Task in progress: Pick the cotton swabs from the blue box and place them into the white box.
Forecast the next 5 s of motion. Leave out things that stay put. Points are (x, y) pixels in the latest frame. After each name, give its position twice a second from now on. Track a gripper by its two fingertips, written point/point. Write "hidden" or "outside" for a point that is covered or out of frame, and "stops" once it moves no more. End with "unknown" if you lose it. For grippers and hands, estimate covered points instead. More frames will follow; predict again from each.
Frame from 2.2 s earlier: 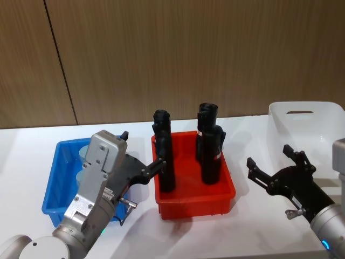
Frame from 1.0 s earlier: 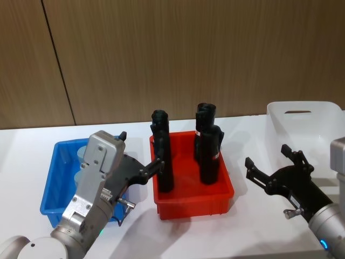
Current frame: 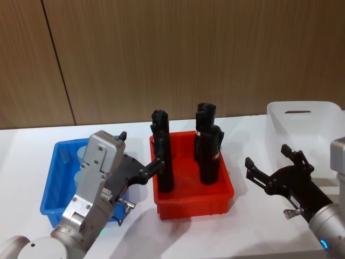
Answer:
robot's left gripper: (124, 138)/(159, 154) (124, 138)/(159, 154) (124, 138)/(159, 154) (119, 135)/(154, 151) (105, 136)/(140, 147) (89, 146)/(122, 150) (76, 160)/(109, 160) (70, 171)/(102, 169) (68, 175)/(99, 173) (70, 175)/(101, 174) (78, 177)/(103, 176)

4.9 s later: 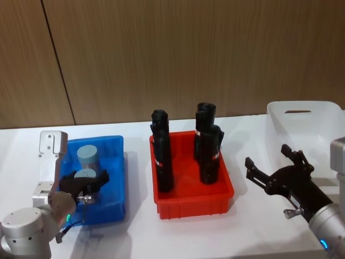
cotton swab jar with blue lid: (87, 186) (88, 179) (98, 166) (121, 145) (146, 126) (182, 118) (215, 116) (230, 115) (236, 115) stops
robot's left gripper: (76, 177)/(104, 176) (80, 175)/(100, 175) (83, 154)/(105, 157) (106, 128)/(128, 134) (138, 110)/(158, 118) (174, 100)/(193, 110) (212, 98)/(229, 109) (227, 97)/(244, 108) (232, 97)/(248, 107) stops
robot's right gripper: (248, 159)/(282, 147) (248, 159)/(282, 147) (248, 159)/(282, 147) (248, 159)/(282, 147) (248, 159)/(282, 147) (248, 159)/(282, 147) (248, 159)/(282, 147) (248, 159)/(282, 147) (245, 158)/(280, 143) (237, 152)/(271, 133) (233, 145)/(265, 125)

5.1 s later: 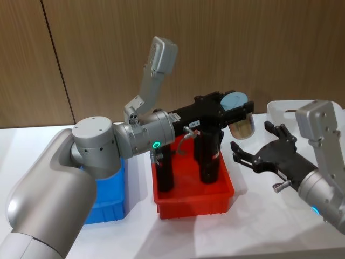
cotton swab jar with blue lid: (238, 115) (238, 115) (238, 115) (241, 113) (240, 112) (239, 111) (241, 111) (255, 112) (278, 112) (301, 118) (308, 136)
robot's right gripper: (233, 143)/(265, 124) (231, 136)/(262, 117) (229, 132)/(260, 113) (231, 126)/(252, 114) (230, 125)/(251, 112) (229, 124)/(249, 111) (231, 125)/(251, 112) (245, 125)/(266, 115) (267, 121)/(288, 115) (289, 127)/(310, 122) (298, 139)/(324, 135)

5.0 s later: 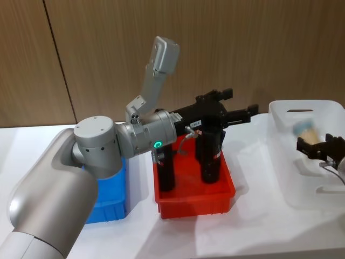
cotton swab jar with blue lid: (308, 136) (314, 153) (313, 160) stops
robot's left gripper: (229, 95)/(253, 110) (229, 95)/(253, 110) (229, 95)/(253, 110) (217, 100)/(242, 116) (189, 113)/(216, 130) (162, 124)/(192, 141) (139, 133)/(172, 149) (125, 138)/(160, 154) stops
robot's right gripper: (298, 139)/(324, 135) (299, 143)/(330, 139) (300, 143)/(331, 140) (294, 144)/(325, 140) (278, 149)/(310, 141) (260, 155)/(293, 144) (248, 159)/(283, 147) stops

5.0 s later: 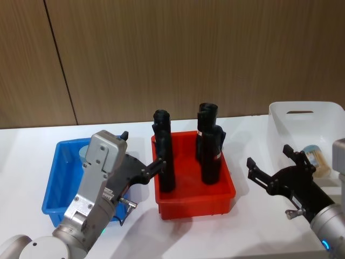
robot's right gripper: (248, 159)/(282, 147) (248, 159)/(283, 147) (244, 156)/(276, 143) (234, 152)/(262, 138) (224, 148)/(249, 134) (217, 144)/(240, 131) (212, 138)/(234, 127) (207, 137)/(228, 126) (200, 141)/(219, 128) (194, 142)/(208, 132) (195, 139)/(204, 131)

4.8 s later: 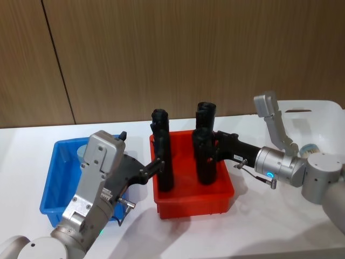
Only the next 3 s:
cotton swab jar with blue lid: (314, 161) (314, 161) (314, 161) (314, 161) (317, 161) (321, 160) (325, 160)
black roll of garbage bags: (205, 156) (206, 144) (216, 119) (242, 97) (262, 111) (281, 135) (296, 154)
robot's right gripper: (195, 141)/(205, 133) (195, 130)/(204, 123) (208, 99)/(217, 93) (235, 75)/(245, 69) (277, 63)/(288, 58) (312, 67)/(327, 62) (314, 74)/(344, 66)

